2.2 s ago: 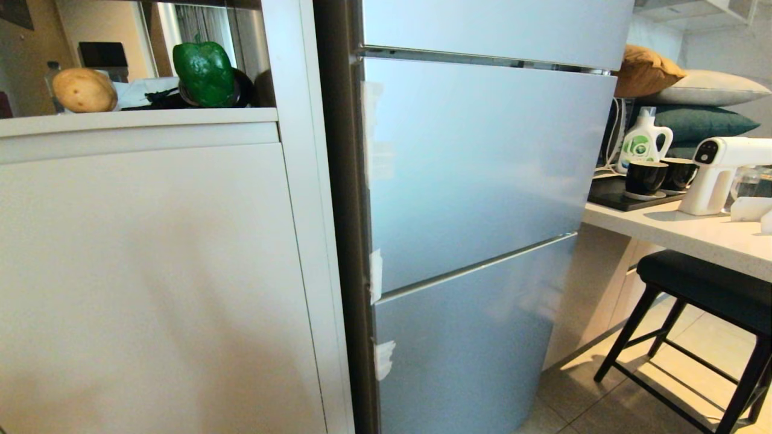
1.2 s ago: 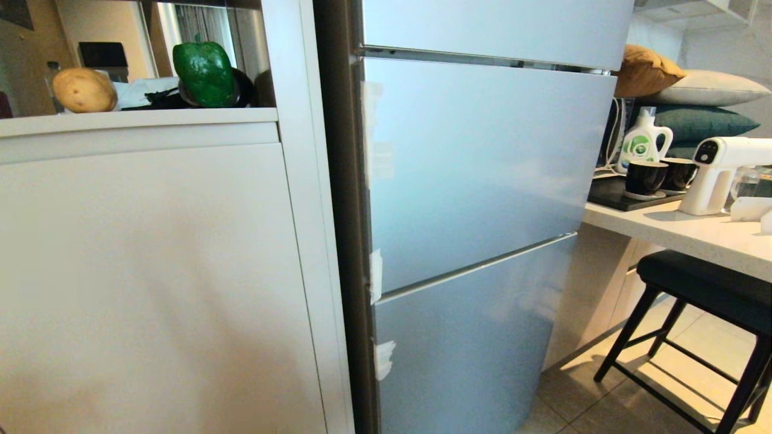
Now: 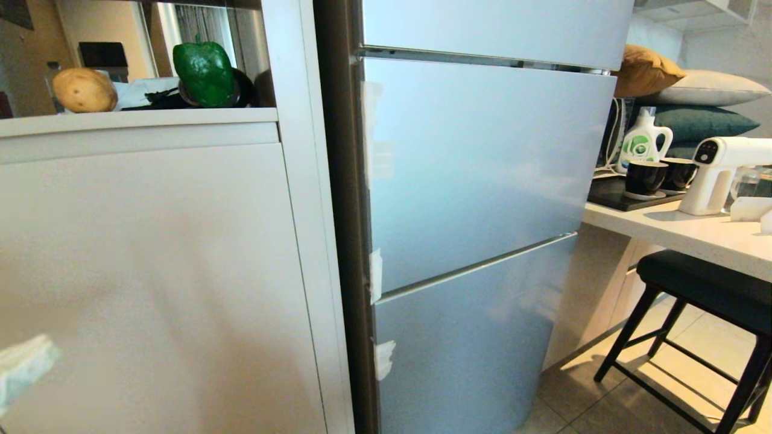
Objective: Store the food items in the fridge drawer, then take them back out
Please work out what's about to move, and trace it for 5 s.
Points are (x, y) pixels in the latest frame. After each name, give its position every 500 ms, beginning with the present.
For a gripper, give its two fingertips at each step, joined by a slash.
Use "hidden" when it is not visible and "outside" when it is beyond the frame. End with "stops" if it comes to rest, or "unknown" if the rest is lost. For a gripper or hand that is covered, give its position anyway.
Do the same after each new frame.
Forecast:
silver middle fridge door: (487, 166) (487, 166) (487, 166) (487, 166) (487, 166) (488, 166) (492, 166) (502, 168) (528, 173) (593, 184) (659, 196)
robot's left gripper: (48, 324)/(51, 326) (227, 183)/(230, 184) (303, 141)/(305, 141) (333, 137)/(335, 137) (341, 132)/(343, 132) (357, 141)/(359, 142) (376, 150)/(378, 150) (408, 148)/(411, 148) (443, 170)/(445, 171) (520, 217)/(523, 219) (586, 240)/(590, 243)

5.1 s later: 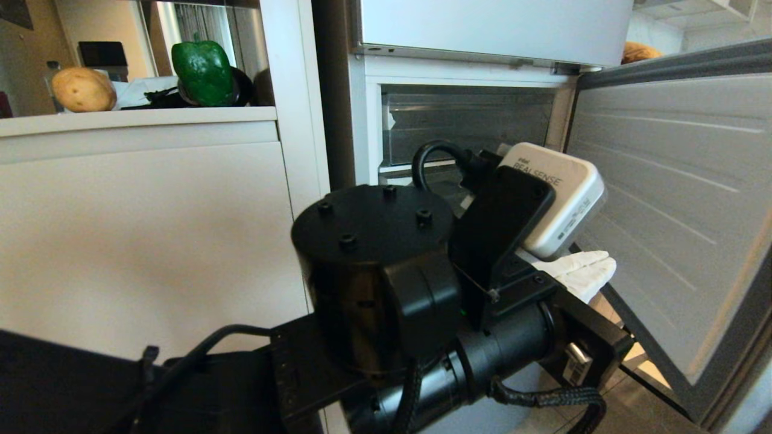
silver middle fridge door: (677, 199) (687, 190) (689, 183) (687, 179) stops
robot's left gripper: (586, 243)/(590, 246) (577, 243)/(581, 245) (537, 222)/(540, 224) (486, 159)/(490, 160) (217, 31)/(221, 31) outside outside outside stops
robot's right gripper: outside outside outside outside outside outside outside (736, 225)/(737, 225) (641, 212)/(642, 212) (553, 208)/(554, 208) (500, 218)/(500, 218)

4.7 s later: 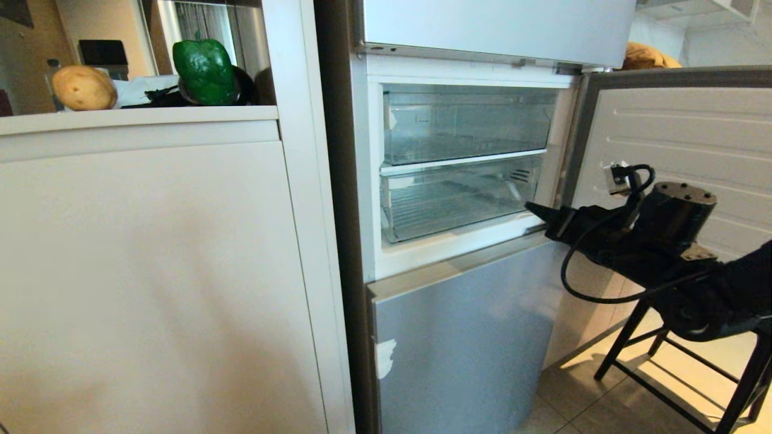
robot's right gripper: (533, 205)/(534, 205) (481, 217)/(481, 217) (439, 216)/(448, 213) (408, 205)/(437, 196) (398, 201)/(434, 193) (397, 196)/(436, 190) (396, 196)/(436, 189) (392, 197)/(433, 190) (381, 199)/(424, 191) (383, 201)/(425, 193) (388, 197)/(431, 190)

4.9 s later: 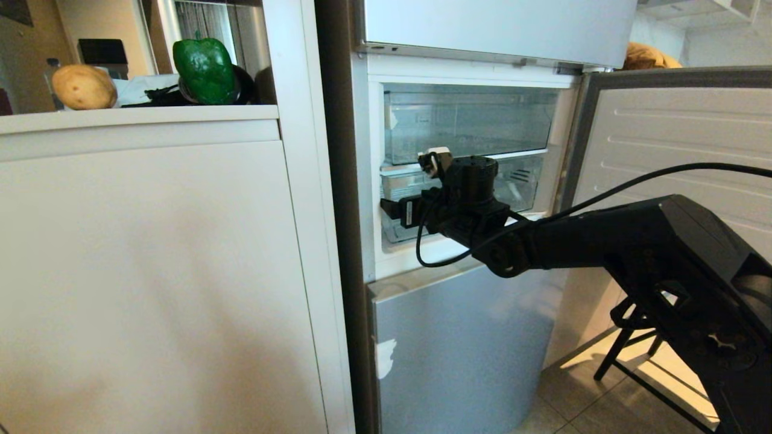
robot's right gripper: (387, 198)/(430, 191) (393, 197)/(436, 191) (393, 194)/(436, 188) (396, 196)/(428, 190) (404, 194)/(406, 194) (403, 196)/(405, 196) (404, 206)/(405, 206) (407, 205)/(408, 205) (398, 201)/(424, 196) (393, 199)/(430, 192) (392, 198)/(432, 191)

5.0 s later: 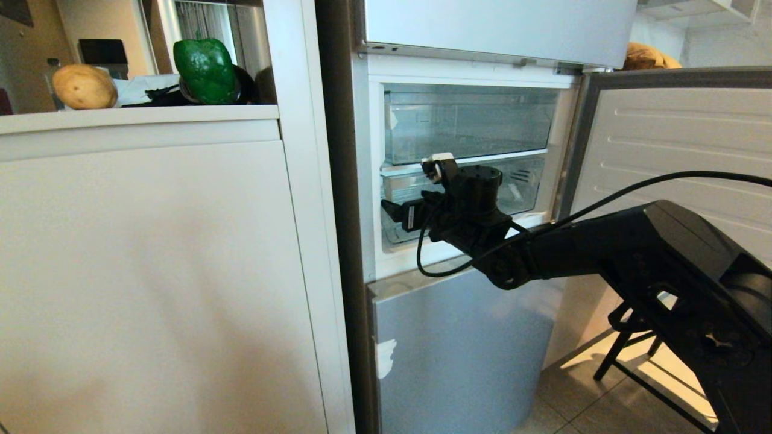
clear plastic fridge drawer: (458, 195) (458, 195) (458, 195) (458, 195) (458, 195) (458, 195) (461, 198) (465, 201) (470, 204) (474, 206) (478, 209)
robot's right gripper: (392, 198)/(432, 191) (391, 195)/(432, 188) (390, 193)/(431, 186) (392, 195)/(429, 188) (403, 195)/(408, 194) (399, 196)/(401, 196) (399, 203)/(400, 203) (400, 207)/(401, 207) (400, 215)/(402, 215) (405, 216)/(406, 215) (395, 221)/(418, 215)

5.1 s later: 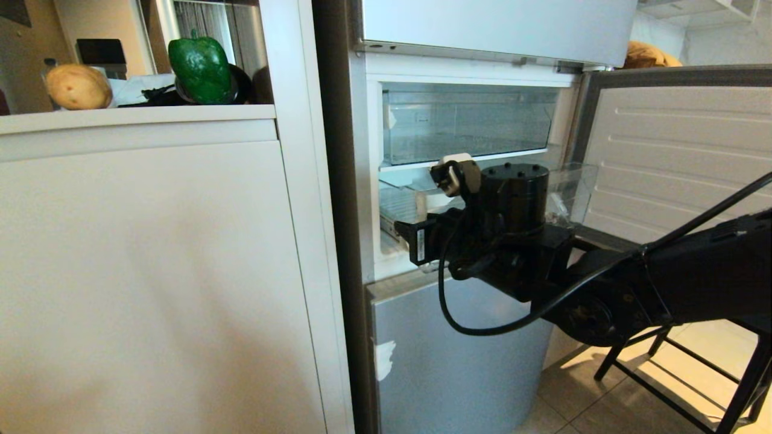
silver middle fridge door: (684, 178) (684, 178) (684, 178) (684, 178) (684, 178) (684, 178) (684, 178) (684, 178) (684, 178) (681, 200) (677, 235)
clear plastic fridge drawer: (479, 210) (485, 215) (487, 217) (487, 217) (487, 217) (487, 217) (487, 217) (487, 217) (487, 217) (485, 236) (481, 269)
robot's right gripper: (393, 222)/(420, 215) (393, 231)/(439, 217) (401, 228)/(456, 215) (410, 230)/(466, 218) (422, 228)/(486, 211) (505, 148)/(535, 143) (545, 125)/(546, 125) (524, 160)/(524, 160) (541, 151)/(542, 151) (566, 156)/(567, 156) (568, 169)/(570, 169)

